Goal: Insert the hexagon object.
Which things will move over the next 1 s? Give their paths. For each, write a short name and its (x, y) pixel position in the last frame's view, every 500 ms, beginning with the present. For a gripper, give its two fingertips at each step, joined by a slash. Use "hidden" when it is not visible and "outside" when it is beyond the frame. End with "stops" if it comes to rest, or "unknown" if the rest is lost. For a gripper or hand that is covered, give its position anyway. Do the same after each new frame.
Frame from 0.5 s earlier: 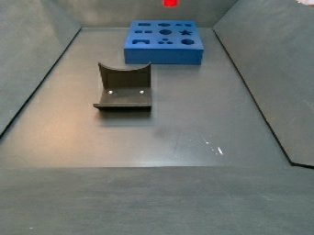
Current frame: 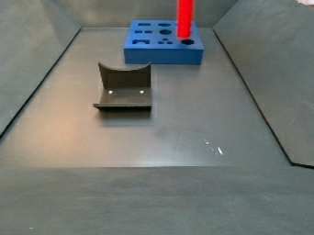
red hexagonal peg: (185, 14) (190, 21) (189, 26)
robot gripper: outside (184, 7)/(201, 7) (182, 18)/(199, 18)

